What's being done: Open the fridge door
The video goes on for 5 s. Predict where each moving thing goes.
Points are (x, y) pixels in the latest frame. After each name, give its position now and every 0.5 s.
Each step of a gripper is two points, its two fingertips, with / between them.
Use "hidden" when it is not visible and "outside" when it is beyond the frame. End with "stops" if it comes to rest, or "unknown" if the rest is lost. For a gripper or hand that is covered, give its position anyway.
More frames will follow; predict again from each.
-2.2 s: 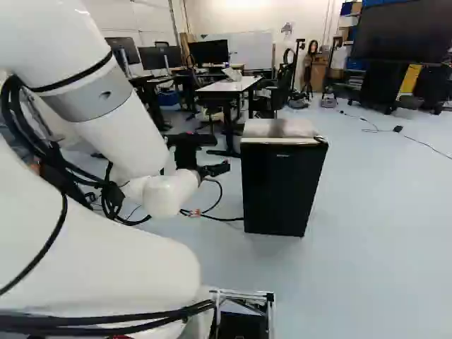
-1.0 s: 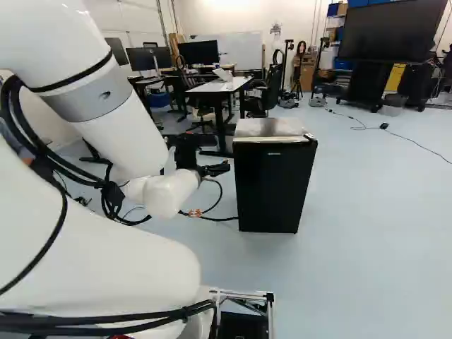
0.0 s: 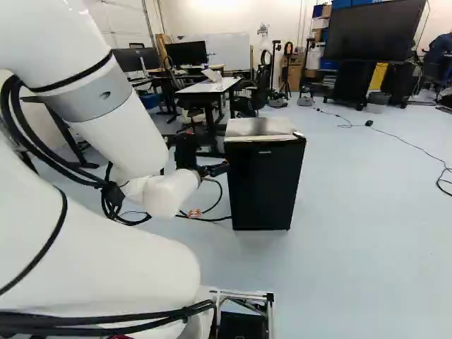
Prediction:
robot's right gripper: (194, 162)/(226, 162) (194, 162)/(226, 162) (193, 159)/(224, 159) (189, 156)/(218, 156) (186, 156)/(215, 157) (186, 156)/(213, 158) (189, 153)/(214, 157) (195, 149)/(217, 154) (201, 143)/(221, 150) (206, 140)/(226, 149) (207, 144)/(227, 152)

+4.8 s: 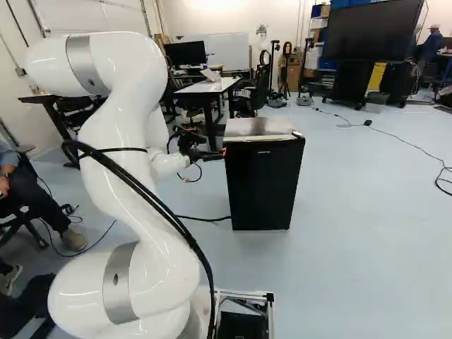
robot's right gripper: (207, 141)/(227, 150) (208, 147)/(227, 156) (210, 150)/(228, 158) (210, 151)/(229, 156) (210, 151)/(229, 156) (211, 151)/(230, 157) (213, 150)/(231, 156) (216, 150)/(233, 157) (219, 150)/(236, 158) (222, 150)/(238, 159) (223, 151)/(239, 160)

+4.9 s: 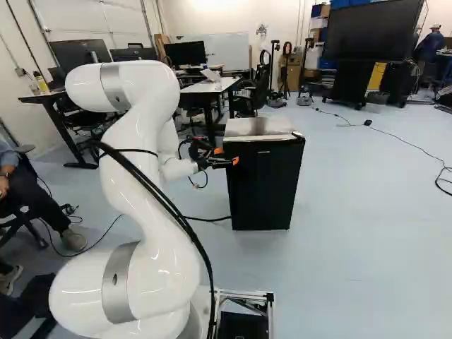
black mini fridge door: (263, 184) (263, 184) (263, 184) (265, 186) (266, 191) (268, 193) (270, 196) (271, 198) stops
robot's right gripper: (223, 151)/(239, 159) (223, 150)/(239, 159) (224, 150)/(240, 159) (228, 154)/(243, 163) (234, 170)/(247, 183) (237, 187)/(247, 203) (237, 192)/(248, 208) (239, 185)/(250, 200) (231, 176)/(244, 188) (227, 165)/(239, 178) (239, 164)/(248, 179)

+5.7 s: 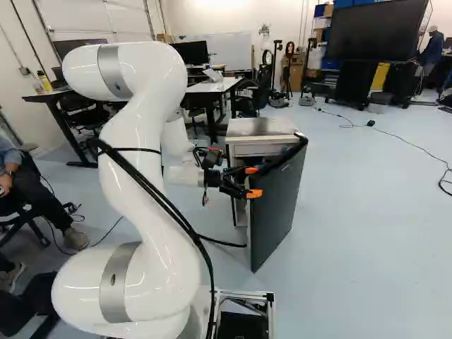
black mini fridge door: (275, 202) (280, 205) (286, 208) (296, 210) (302, 212) (311, 213) (320, 212) stops
robot's right gripper: (260, 175)/(263, 195) (275, 178)/(274, 200) (289, 174)/(285, 198) (304, 185)/(293, 211) (314, 190)/(299, 215) (328, 187)/(310, 212) (344, 187)/(323, 212) (353, 190)/(331, 215) (342, 189)/(324, 216) (328, 178)/(322, 205) (311, 168)/(316, 192)

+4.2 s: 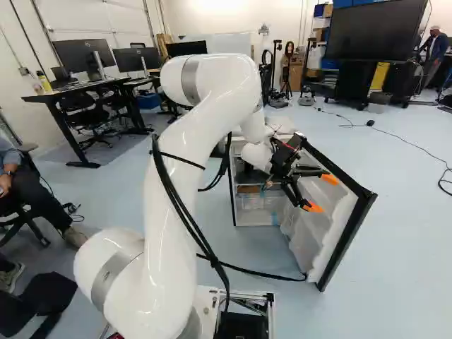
robot's right gripper: (337, 185)/(323, 212) (322, 174)/(320, 200) (303, 164)/(312, 186) (283, 157)/(298, 174) (278, 155)/(295, 170) (275, 152)/(293, 168) (267, 148)/(287, 162) (252, 145)/(276, 156) (232, 145)/(258, 153) (214, 150)/(243, 155) (202, 156)/(232, 159)

